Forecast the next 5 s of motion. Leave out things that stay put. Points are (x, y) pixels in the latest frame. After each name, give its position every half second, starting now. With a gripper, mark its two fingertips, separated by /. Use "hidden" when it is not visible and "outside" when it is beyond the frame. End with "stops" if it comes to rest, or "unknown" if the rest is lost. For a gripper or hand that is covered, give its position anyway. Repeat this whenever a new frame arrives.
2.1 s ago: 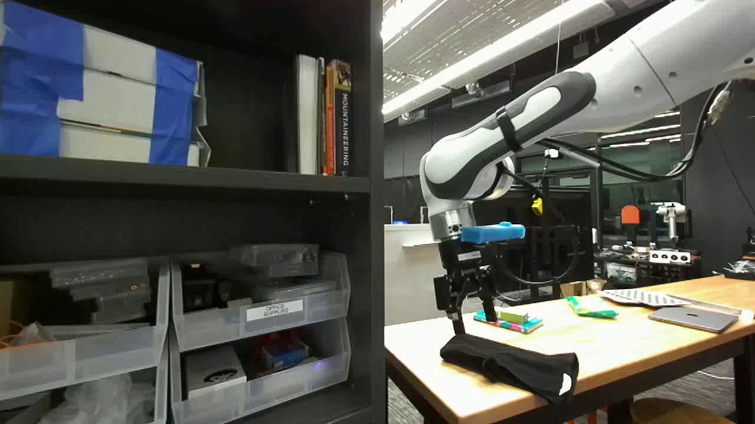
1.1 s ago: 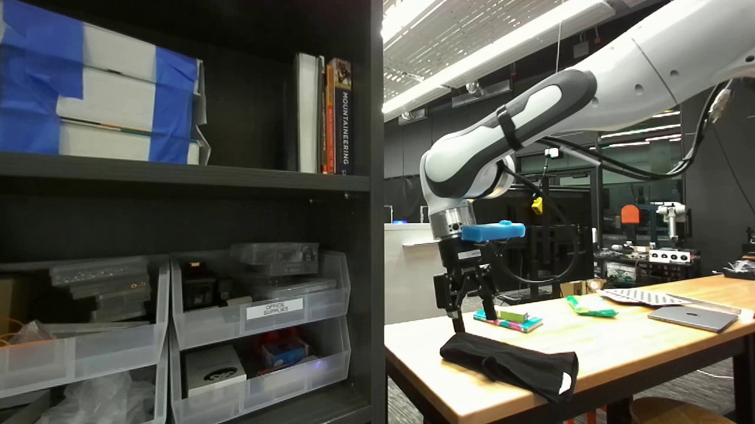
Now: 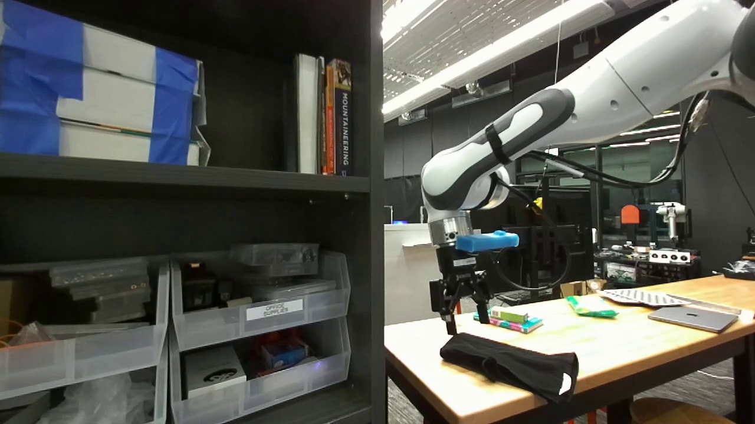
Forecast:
gripper: (482, 325)/(452, 334) (476, 321)/(447, 330) (480, 323)/(451, 335) (463, 326)/(433, 338) (444, 306)/(416, 314) (448, 293)/(420, 302) (448, 300)/(420, 310) (451, 317)/(423, 327) stops

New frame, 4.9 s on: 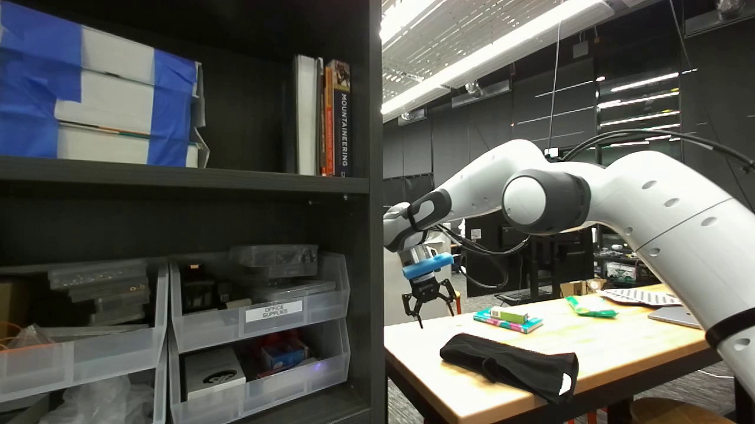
gripper: (451, 317)/(423, 328) (450, 315)/(422, 325) (444, 319)/(416, 328) (445, 320)/(416, 329) (450, 328)/(422, 337) (458, 334)/(430, 342) (458, 335)/(430, 344) (460, 341)/(434, 350) (462, 342)/(436, 352) (465, 343)/(440, 353) (469, 348)/(445, 359)

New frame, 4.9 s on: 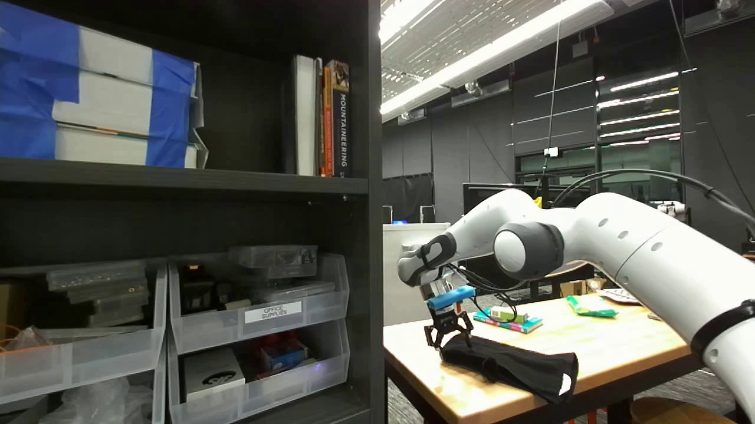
gripper: (469, 348)/(444, 359) (466, 353)/(450, 361) (459, 357)/(457, 359) (459, 346)/(459, 346) (464, 319)/(464, 319) (475, 312)/(475, 312) (487, 313)/(487, 313) (488, 309)/(488, 309) (493, 302)/(493, 301) (498, 291)/(497, 290) (506, 290)/(506, 290)

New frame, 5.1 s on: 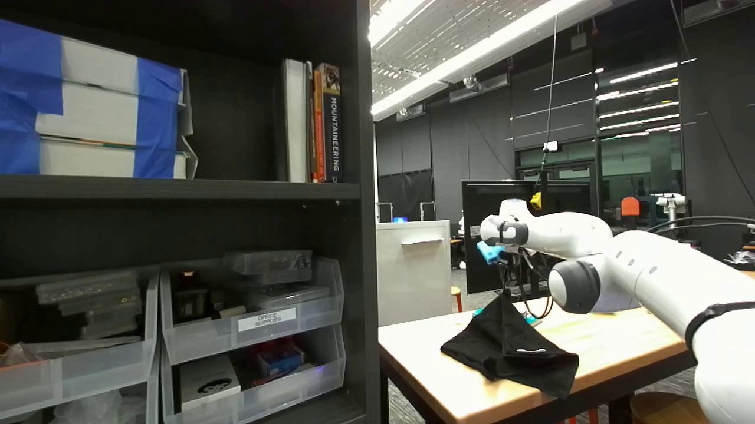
gripper: (506, 292)/(506, 292) (506, 318)/(505, 316) (505, 330)/(499, 324) (505, 330)/(499, 324) (505, 328)/(498, 320) (498, 315)/(490, 302) (505, 319)/(492, 308) (515, 317)/(500, 307) (521, 321)/(504, 314) (533, 323)/(515, 319) (537, 321)/(519, 318)

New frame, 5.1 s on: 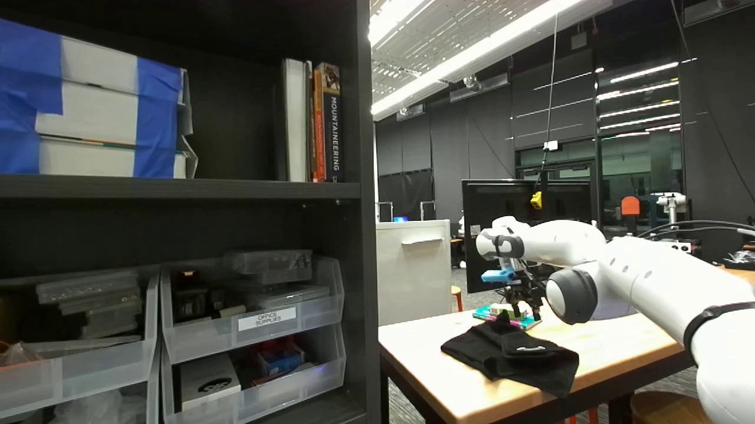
gripper: (537, 320)/(519, 316) (538, 315)/(520, 311) (525, 324)/(502, 324) (518, 329)/(495, 333) (528, 332)/(507, 338) (533, 331)/(513, 337) (531, 333)/(508, 338) (530, 335)/(507, 341) (531, 340)/(505, 348) (532, 347)/(505, 356) (525, 356)/(510, 360)

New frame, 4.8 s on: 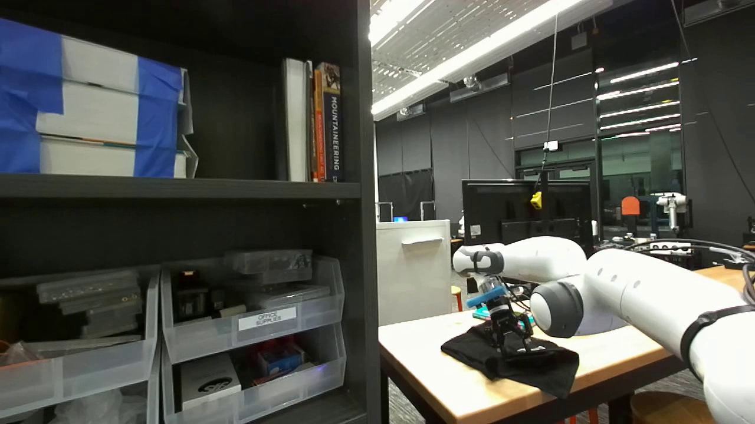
gripper: (529, 353)/(507, 360) (520, 358)/(514, 360) (518, 357)/(518, 357) (524, 347)/(524, 347) (527, 343)/(520, 344) (527, 343)/(520, 344) (529, 344)/(518, 344) (535, 341)/(511, 342) (535, 341)/(509, 342) (537, 344)/(510, 345) (535, 347)/(513, 348)

